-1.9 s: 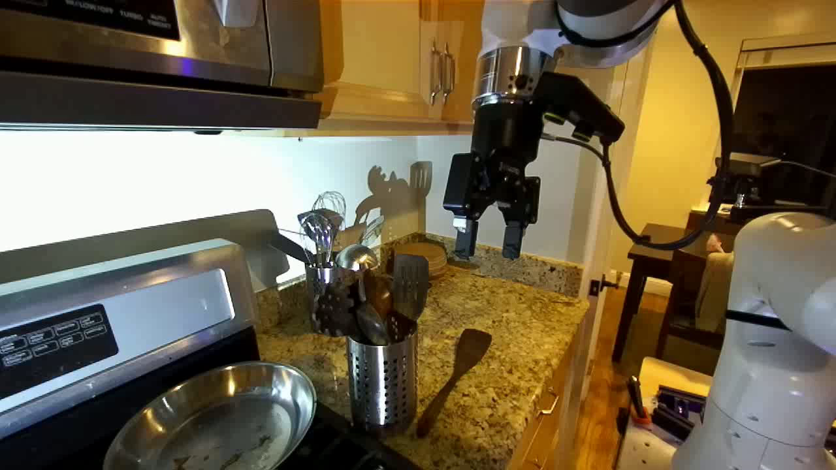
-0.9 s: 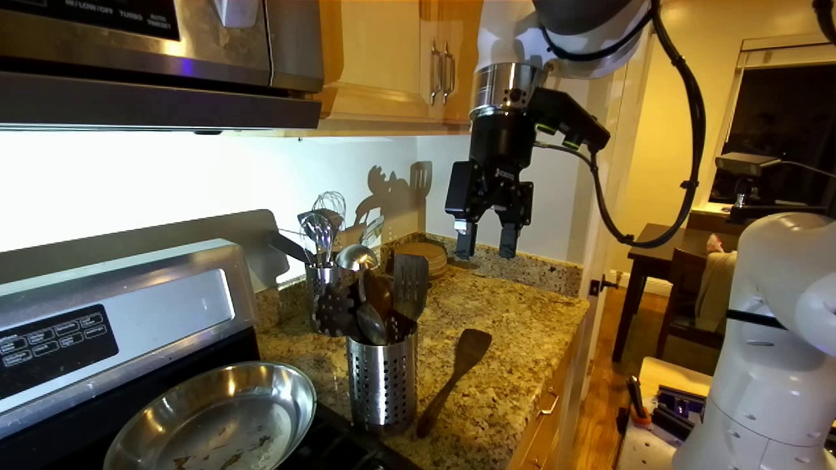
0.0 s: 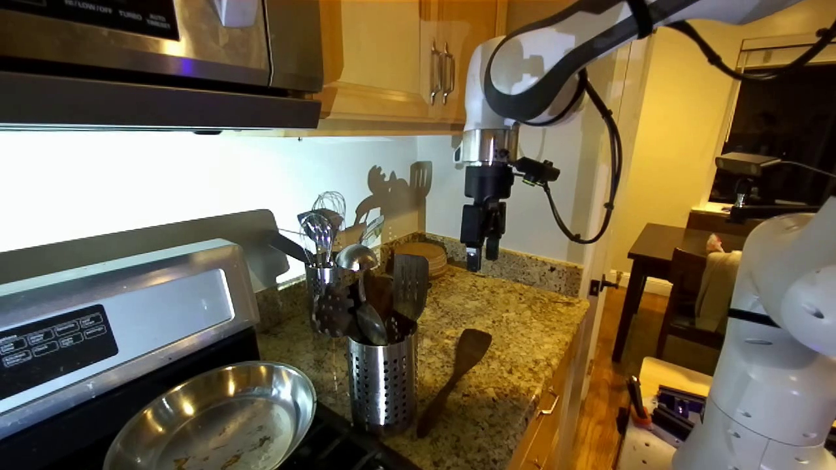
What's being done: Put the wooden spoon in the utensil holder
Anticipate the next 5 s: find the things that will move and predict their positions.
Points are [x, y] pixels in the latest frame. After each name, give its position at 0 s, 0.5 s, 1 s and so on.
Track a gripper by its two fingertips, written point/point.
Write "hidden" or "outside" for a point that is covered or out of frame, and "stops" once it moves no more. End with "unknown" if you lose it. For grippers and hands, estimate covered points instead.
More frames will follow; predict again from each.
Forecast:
gripper: [491, 258]/[474, 268] [488, 261]/[474, 273] [486, 262]/[473, 274] [488, 273]/[476, 286] [492, 295]/[478, 309] [493, 297]/[478, 311] [500, 311]/[485, 324] [499, 313]/[486, 322] [497, 318]/[490, 321] [492, 327]/[489, 327] [489, 337]/[487, 333]

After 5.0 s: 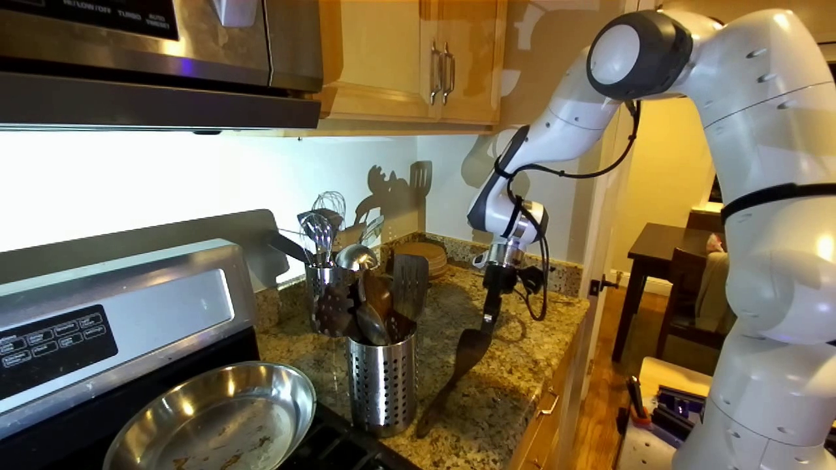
dark wooden spatula: [456, 375] [456, 375] [456, 375] [456, 375] [455, 377] [454, 386] [452, 389] [456, 384] [462, 374] [471, 353] [476, 328]
gripper: [489, 337]/[487, 333] [485, 336]/[484, 330] [482, 337]/[481, 331] [479, 342]/[479, 334] [479, 345]/[479, 338] [479, 349]/[479, 346] [480, 350]/[480, 349] [484, 347]/[484, 346] [492, 333]/[492, 332] [499, 313]/[499, 312] [502, 288]/[502, 287]

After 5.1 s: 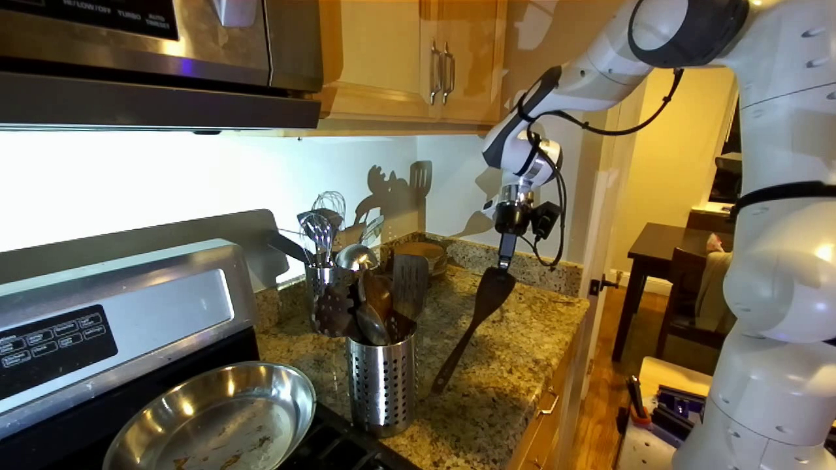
dark wooden spatula: [477, 321] [481, 289] [483, 266] [481, 251] [482, 239] [484, 227] [486, 208] [481, 172] [467, 139] [453, 120] [442, 124]
gripper: [503, 280]/[503, 279] [507, 248]/[507, 248] [506, 225]/[507, 225] [503, 209]/[503, 210] [503, 204]/[503, 204] [501, 200]/[502, 200] [508, 160]/[509, 161] [505, 120]/[506, 121] [492, 83]/[494, 84] [480, 60]/[482, 62] [466, 61]/[469, 63]

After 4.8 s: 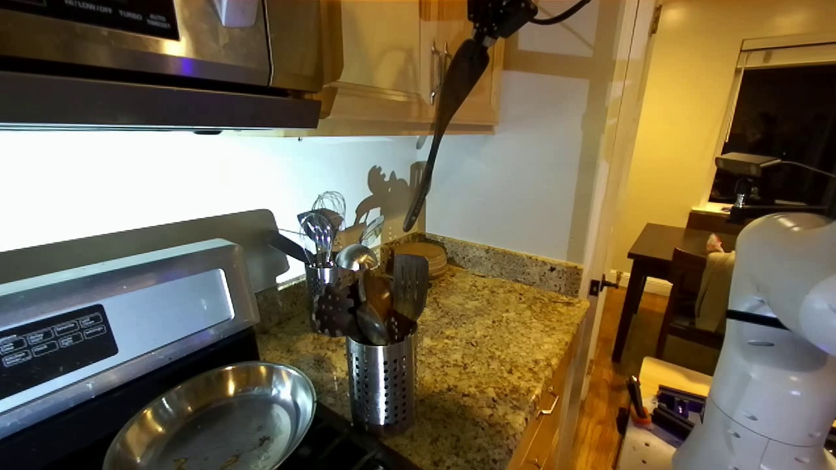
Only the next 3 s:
dark wooden spatula: [447, 116] [435, 136] [423, 169] [412, 202] [397, 245] [394, 285] [400, 316]
gripper: [472, 58]/[475, 60] [459, 71]/[462, 72] [449, 95]/[452, 96] [427, 129]/[430, 131] [405, 157]/[408, 159] [398, 199]/[402, 200] [397, 218]/[410, 222]

